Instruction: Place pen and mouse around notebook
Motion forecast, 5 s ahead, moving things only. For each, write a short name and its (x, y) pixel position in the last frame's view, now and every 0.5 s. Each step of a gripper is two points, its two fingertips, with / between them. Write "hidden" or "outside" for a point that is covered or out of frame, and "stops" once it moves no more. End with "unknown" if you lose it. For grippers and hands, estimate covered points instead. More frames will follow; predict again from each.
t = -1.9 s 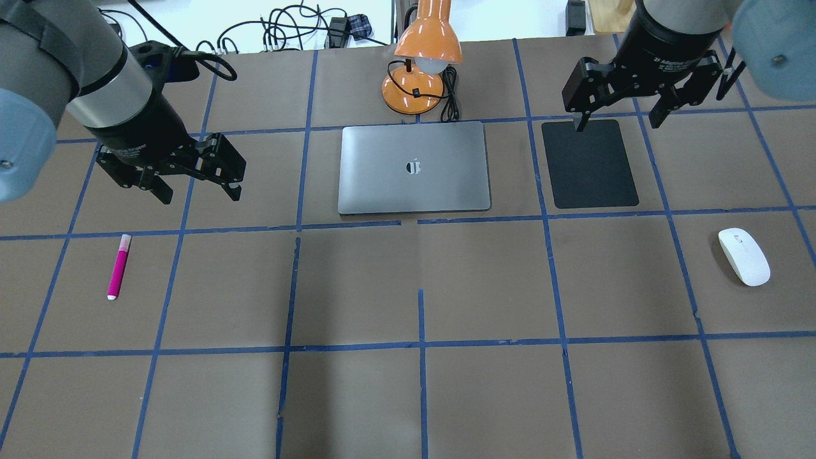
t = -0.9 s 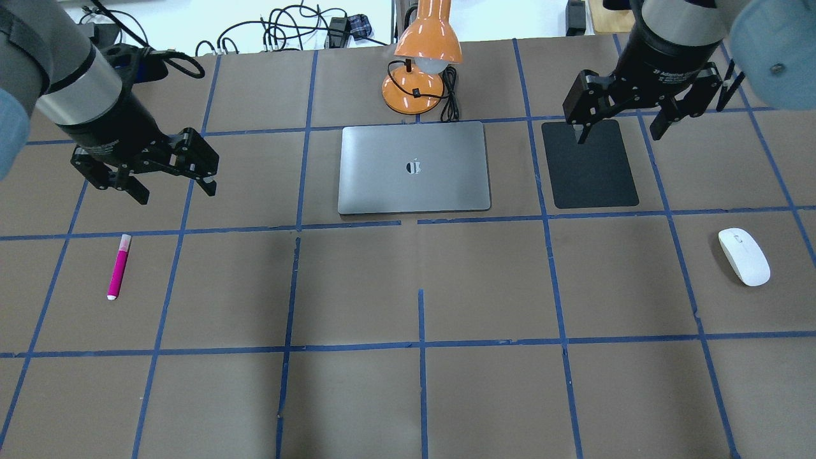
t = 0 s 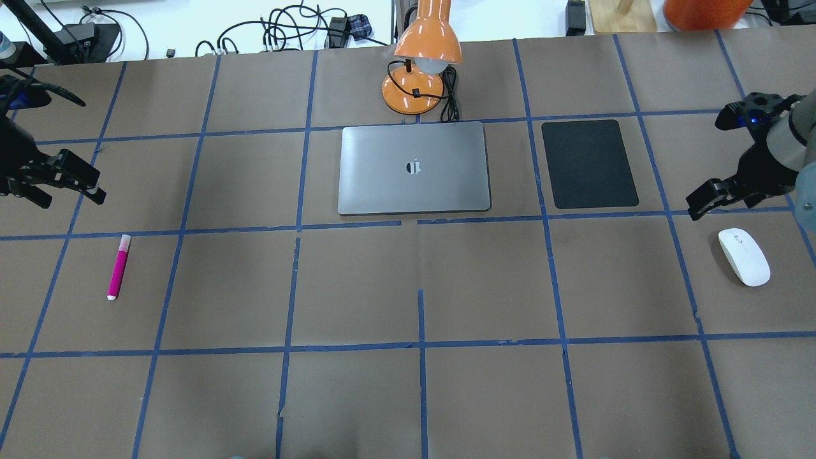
pink marker pen: (119, 266) (119, 266) (119, 266) (119, 266) (119, 266) (119, 266) (119, 266) (125, 255) (134, 239) (142, 224) (199, 208)
white computer mouse: (743, 256) (743, 256) (743, 256) (745, 258) (737, 252) (680, 208) (622, 164) (602, 158) (593, 163) (583, 168) (581, 170)
robot's left gripper: (54, 203)/(104, 199) (53, 223)/(100, 223) (73, 248)/(117, 248) (87, 257)/(130, 256) (94, 260)/(133, 259) (99, 263)/(132, 262) (111, 266)/(126, 266) (115, 267)/(122, 266) (107, 256)/(114, 255) (128, 226)/(136, 224) (198, 210)/(205, 206)
robot's right gripper: (691, 211)/(743, 200) (716, 243)/(762, 233) (721, 252)/(764, 241) (720, 255)/(758, 246) (733, 256)/(761, 250) (700, 196)/(732, 191) (609, 149)/(638, 149) (572, 154)/(599, 155) (568, 162)/(595, 163) (565, 150)/(608, 151) (569, 113)/(620, 112)

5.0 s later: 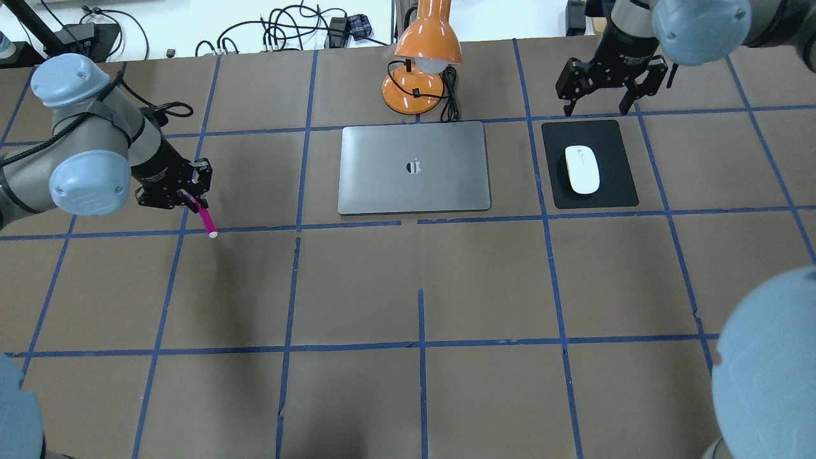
pink marker pen: (200, 208) (279, 207) (343, 222) (384, 233) (397, 239) (408, 245) (411, 249) (418, 252) stops
robot's left gripper: (199, 209)/(206, 206) (273, 210)/(279, 206) (341, 225)/(346, 219) (382, 236)/(386, 230) (401, 251)/(404, 245) (405, 249)/(407, 242) (409, 252)/(411, 245) (415, 256)/(417, 249) (410, 260)/(417, 234) (362, 240)/(389, 205) (301, 208)/(341, 185)
robot's right gripper: (569, 112)/(620, 111) (560, 130)/(622, 127) (554, 144)/(619, 140) stops

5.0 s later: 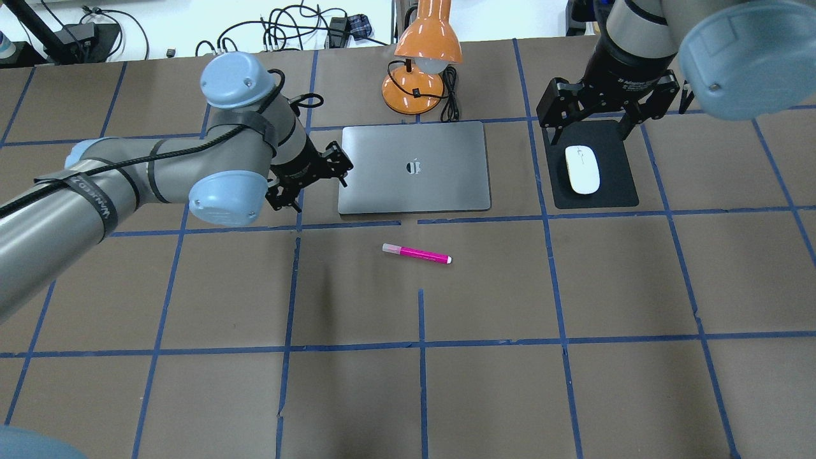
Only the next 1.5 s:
robot's left gripper: (299, 207)/(340, 184) (226, 179)/(276, 166) (166, 169)/(227, 163) (162, 180)/(226, 179)

